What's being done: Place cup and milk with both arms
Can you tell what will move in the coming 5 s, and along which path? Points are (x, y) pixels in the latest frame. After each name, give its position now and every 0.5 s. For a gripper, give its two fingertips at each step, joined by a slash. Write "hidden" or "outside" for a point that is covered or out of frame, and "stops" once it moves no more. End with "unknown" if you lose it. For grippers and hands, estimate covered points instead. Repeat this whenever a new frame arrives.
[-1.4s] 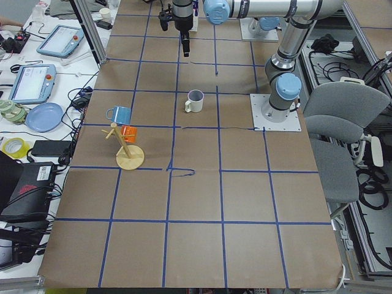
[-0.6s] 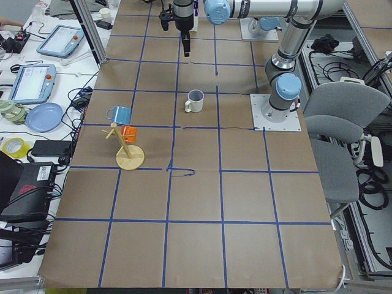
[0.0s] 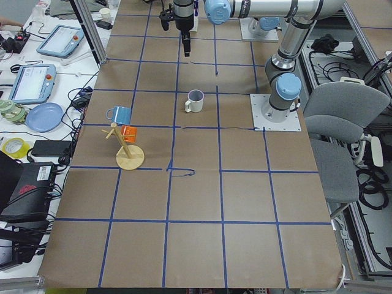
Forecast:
robot's left gripper: (188, 57)/(186, 44) (188, 57)/(186, 44) (189, 58)/(187, 45) (189, 57)/(187, 44) (188, 60)/(186, 47) (188, 78)/(185, 65) (196, 95)/(191, 82) (202, 105)/(196, 93) (201, 108)/(197, 98) (199, 108)/(196, 102) (191, 98)/(191, 98)

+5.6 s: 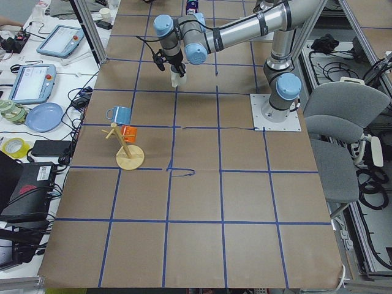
white mug: (178, 75) (183, 74) (187, 73) (190, 72) stops
blue and white milk carton: (192, 16) (192, 16) (192, 16) (192, 16) (192, 16) (192, 16) (192, 16) (191, 17) (191, 24) (192, 38) (194, 49)
robot's left gripper: (183, 76)/(183, 76) (187, 66)/(187, 66) (193, 71)/(192, 71) (191, 71)/(188, 66) (181, 67)/(177, 56) (178, 63)/(174, 53) (180, 65)/(175, 55) (180, 65)/(177, 54) stops
robot's right gripper: outside outside outside outside outside (191, 6)/outside (193, 8)/(194, 4) (190, 5)/(190, 2) (187, 15)/(188, 13) (191, 34)/(191, 31) (196, 43)/(195, 40)

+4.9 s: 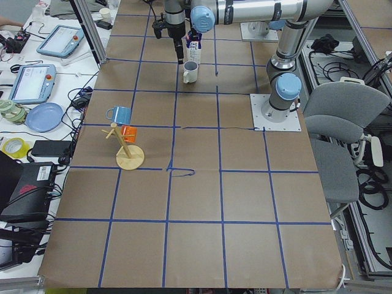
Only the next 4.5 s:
robot's left gripper: (181, 65)/(179, 54) (182, 65)/(179, 54) (182, 65)/(180, 54) (182, 65)/(180, 54) (182, 61)/(180, 50) (185, 57)/(183, 45) stops
robot's right gripper: (195, 41)/(195, 38) (195, 46)/(195, 43) (192, 44)/(192, 39) (186, 15)/(186, 8) outside stops

